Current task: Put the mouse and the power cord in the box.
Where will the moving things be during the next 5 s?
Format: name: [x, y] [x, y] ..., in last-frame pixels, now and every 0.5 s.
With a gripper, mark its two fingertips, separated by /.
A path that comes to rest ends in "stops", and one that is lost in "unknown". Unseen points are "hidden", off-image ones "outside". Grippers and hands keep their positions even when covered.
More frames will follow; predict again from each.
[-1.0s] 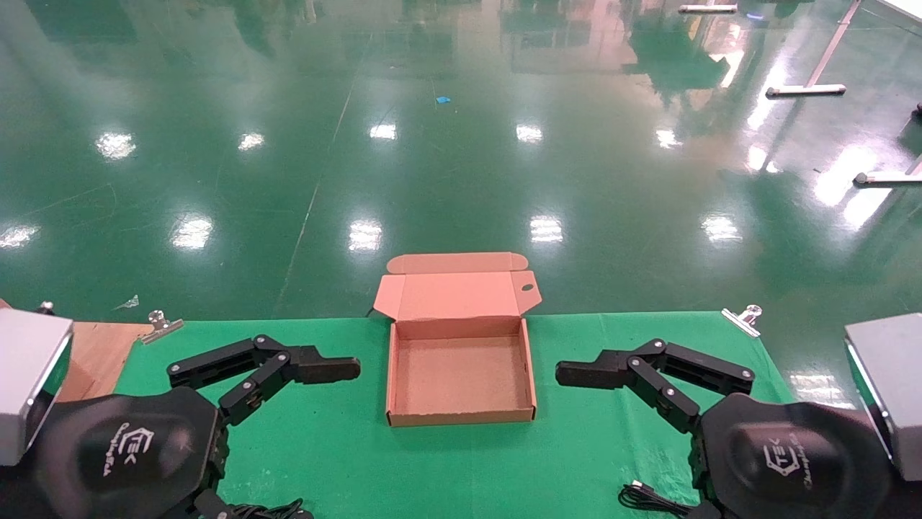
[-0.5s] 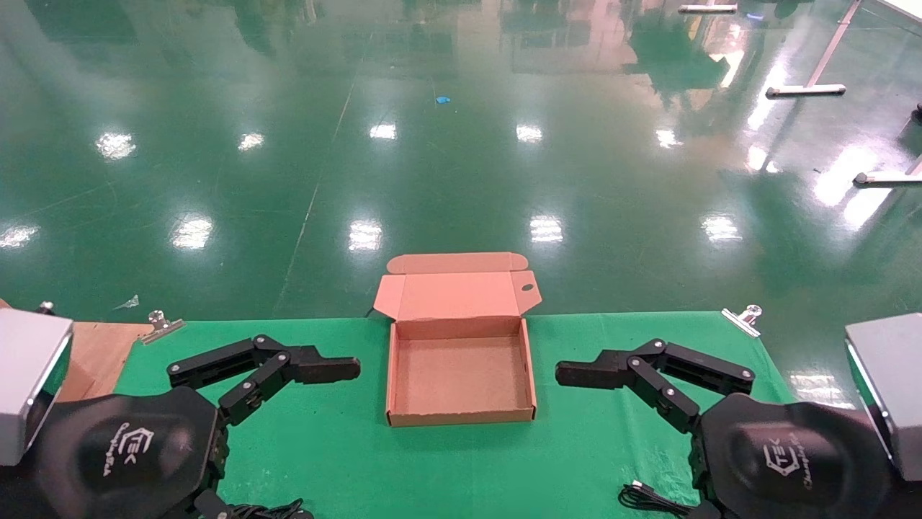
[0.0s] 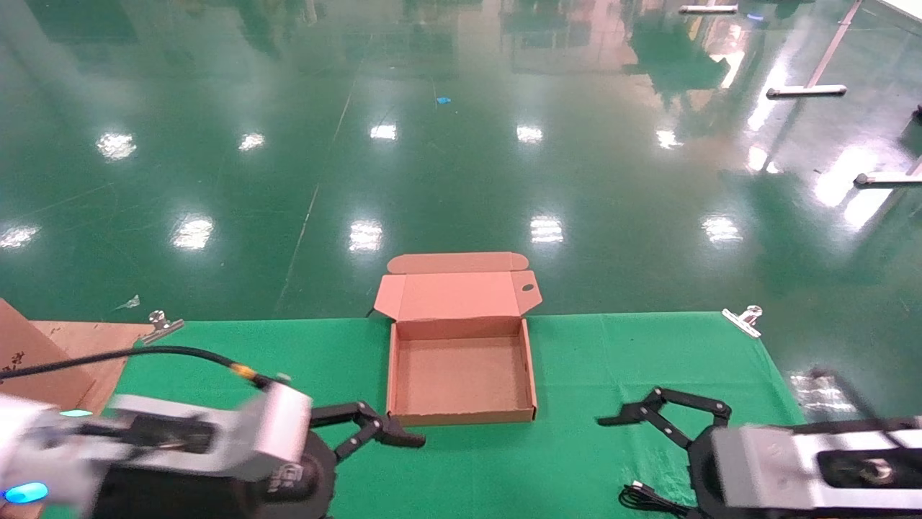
bundled black power cord: [254, 515] [254, 515] [254, 515] [254, 515] [254, 515] [256, 514] [283, 467] [344, 357] [397, 273] [420, 298] [461, 365]
black wired mouse: [749, 510] [749, 510] [749, 510] [749, 510] [749, 510] [749, 513] [711, 469] [616, 347] [540, 250] [540, 253] [589, 313]
robot's left gripper: outside/[406, 437] [313, 516]/[326, 450] outside/[277, 470] outside/[267, 480] outside/[268, 489] outside/[267, 506] [271, 515]/[275, 498] [331, 430]/[336, 415] [407, 274]/[410, 261] [428, 284]/[430, 272] [463, 344]/[466, 333]
robot's right gripper: outside/[609, 453] [686, 516]/[656, 451] outside/[654, 471] outside/[662, 484] outside/[665, 493] outside/[670, 512] [668, 505]/[664, 496] [630, 366]/[629, 362] [564, 241]/[563, 236] [552, 221]/[551, 216] [584, 253]/[583, 248]

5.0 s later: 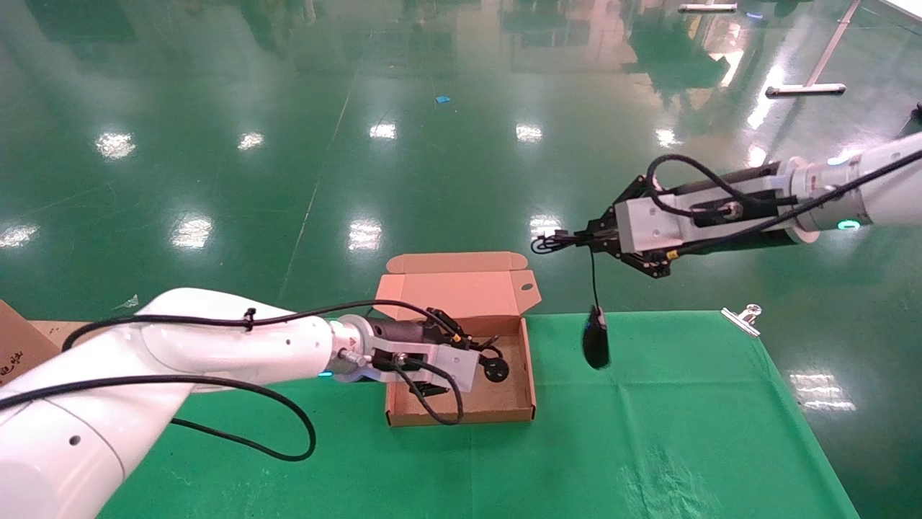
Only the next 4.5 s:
bundled black power cord: [461, 365] [470, 363] [487, 381] stops
black wired mouse: [589, 313] [579, 287] [559, 317] [490, 309] [475, 330] [481, 340] stops
robot's left gripper: [463, 344]/[466, 333] [473, 349]/[476, 336] [467, 332]/[470, 307] [395, 311]/[390, 269] [373, 337]/[365, 284] [375, 339]/[366, 285] [379, 339]/[369, 284] [398, 336]/[380, 278] [401, 339]/[378, 274] [387, 374]/[367, 292]
robot's right gripper: [584, 253]/[583, 248] [596, 264]/[595, 260] [556, 269]/[555, 265] [484, 272]/[483, 268] [468, 305]/[468, 302] [480, 315]/[479, 310] [481, 322]/[476, 305] [472, 353]/[474, 310] [478, 377]/[492, 313] [505, 411]/[523, 331]

